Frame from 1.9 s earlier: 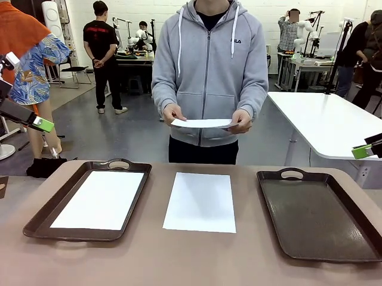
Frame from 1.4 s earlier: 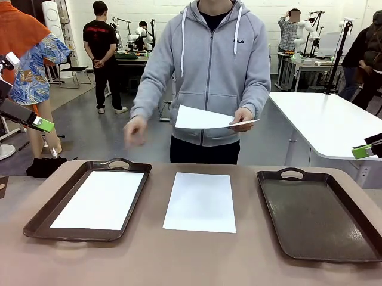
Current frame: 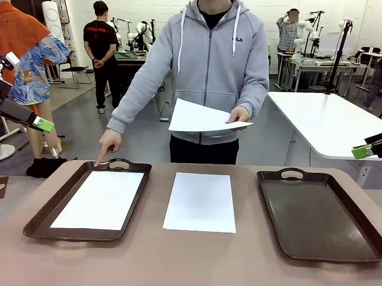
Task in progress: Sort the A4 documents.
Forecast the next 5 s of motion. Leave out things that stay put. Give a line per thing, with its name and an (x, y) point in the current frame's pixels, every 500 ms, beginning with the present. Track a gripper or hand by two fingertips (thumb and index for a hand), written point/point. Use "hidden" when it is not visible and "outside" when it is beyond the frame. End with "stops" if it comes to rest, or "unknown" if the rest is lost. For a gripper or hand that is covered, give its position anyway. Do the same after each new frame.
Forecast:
white A4 sheet: (203, 118) (202, 112) (201, 111) stops
hand on the right: (226, 123)/(230, 129) (225, 118)/(225, 122) (225, 117)/(224, 121) (224, 116)/(223, 121) stops
robot's left gripper: (51, 128)/(46, 128) (51, 128)/(46, 128) (84, 123)/(78, 129) (135, 114)/(128, 131) (154, 101)/(149, 125) (165, 92)/(163, 117) (178, 94)/(176, 120) (184, 94)/(183, 119) (185, 96)/(184, 114) (186, 101)/(186, 110) (186, 105)/(186, 105)

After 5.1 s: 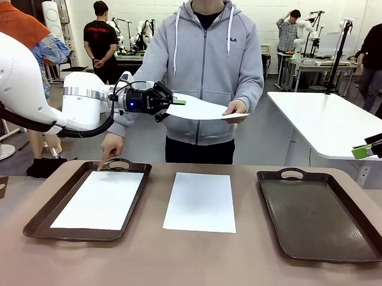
white A4 sheet: (202, 109) (200, 118) (190, 124) (191, 125) (186, 129) (155, 150) (127, 168) (115, 176) (111, 179) (107, 183) (102, 187)
hand on the right: (223, 114)/(225, 120) (225, 113)/(231, 118) (233, 134)/(236, 140) (233, 154)/(236, 157) (232, 160)/(235, 163) stops
robot's left gripper: (186, 105)/(186, 105) (185, 104)/(185, 105) (185, 104)/(185, 105) (185, 104)/(185, 105) (179, 109)/(179, 109) (151, 123)/(151, 124) (122, 145)/(122, 146) (118, 153)/(118, 153) (112, 156)/(112, 156) (104, 161)/(104, 161) (100, 163)/(100, 163)

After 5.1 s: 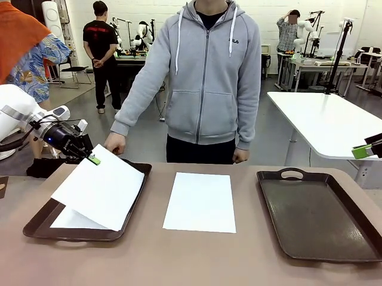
white A4 sheet: (100, 188) (101, 189) (100, 192) (100, 194) (99, 193) (100, 195) (101, 198) stops
hand on the left: (118, 153)/(100, 167) (117, 153)/(100, 167) (116, 154)/(103, 166) (116, 154)/(103, 166) (115, 154)/(102, 165) (131, 155)/(121, 163) (151, 157)/(144, 161) (164, 158)/(159, 161) stops
robot's left gripper: (99, 164)/(98, 165) (98, 167)/(98, 167) (94, 172)/(93, 172) (93, 173)/(93, 173) (95, 172)/(94, 173) (99, 170)/(90, 177) (95, 166)/(77, 178) (90, 159)/(71, 172) stops

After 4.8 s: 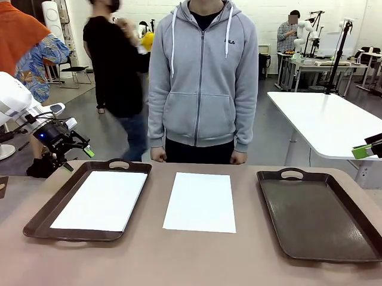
white A4 sheet: (201, 202) (201, 202) (201, 202) (201, 202) (201, 202) (201, 202) (201, 202) (202, 175) (204, 147) (212, 123) (215, 130)
hand on the left: (166, 159)/(162, 161) (166, 159)/(162, 161) (166, 159)/(162, 161) (171, 154)/(166, 157) (175, 150)/(170, 152) (180, 156)/(172, 158) (186, 177)/(169, 178) (183, 157)/(170, 159) (181, 138)/(172, 139) (180, 121)/(187, 127) (181, 122)/(187, 128)
hand on the right: (231, 160)/(234, 164) (231, 160)/(234, 164) (231, 160)/(234, 164) (226, 156)/(230, 159) (221, 152)/(225, 154) (220, 154)/(224, 157) (224, 166)/(227, 173) (228, 148)/(230, 159) (233, 129)/(233, 145) (233, 113)/(239, 126) (228, 123)/(237, 129)
robot's left gripper: (92, 158)/(73, 172) (87, 144)/(67, 152) (71, 94)/(56, 96) (69, 91)/(69, 85) (40, 106)/(45, 100) (47, 109)/(48, 108) stops

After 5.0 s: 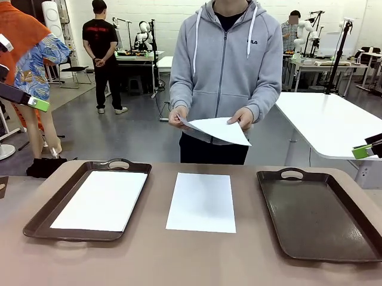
white A4 sheet: (215, 130) (204, 129) (202, 127) (201, 124) (202, 120) (203, 116) (204, 116) (201, 111) stops
hand on the left: (181, 122)/(187, 128) (180, 124)/(172, 127) (178, 121)/(170, 125) (167, 124)/(158, 129) (143, 137)/(130, 144) (118, 149)/(101, 158) (119, 150)/(103, 160) (112, 151)/(95, 163) (112, 152)/(95, 164) stops
hand on the right: (228, 123)/(237, 129) (222, 125)/(230, 128) (221, 125)/(227, 130) (221, 125)/(225, 130) (226, 122)/(225, 127) (230, 120)/(226, 124) (229, 119)/(226, 123) (227, 113)/(223, 118) (226, 112)/(221, 117) stops
robot's left gripper: (48, 108)/(48, 108) (48, 108)/(48, 108) (48, 108)/(48, 108) (48, 108)/(48, 108) (48, 108)/(48, 108) (48, 108)/(48, 108) (48, 108)/(48, 108) (48, 108)/(48, 108) (57, 105)/(56, 109) (89, 104)/(83, 124) (128, 104)/(122, 128)

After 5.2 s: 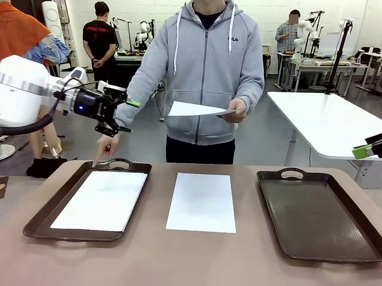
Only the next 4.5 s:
white A4 sheet: (199, 110) (202, 110) (202, 109) (200, 108) (200, 108) (201, 109) (201, 109) (201, 109) (201, 109) (204, 117)
hand on the left: (110, 155)/(93, 167) (112, 155)/(95, 167) (112, 154)/(95, 167) (112, 154)/(94, 166) (113, 155)/(96, 168) (116, 156)/(99, 170) stops
hand on the right: (224, 112)/(218, 116) (227, 111)/(221, 116) (226, 111)/(221, 115) (225, 110)/(219, 114) (225, 110)/(219, 115) (225, 111)/(219, 115) (224, 111)/(218, 115) (224, 111)/(218, 115) (222, 111)/(219, 116) (226, 113)/(230, 118)
robot's left gripper: (140, 107)/(132, 132) (158, 98)/(153, 124) (171, 96)/(167, 123) (178, 91)/(175, 119) (180, 94)/(178, 122) (184, 97)/(183, 120) (185, 104)/(184, 112) (182, 107)/(182, 109) stops

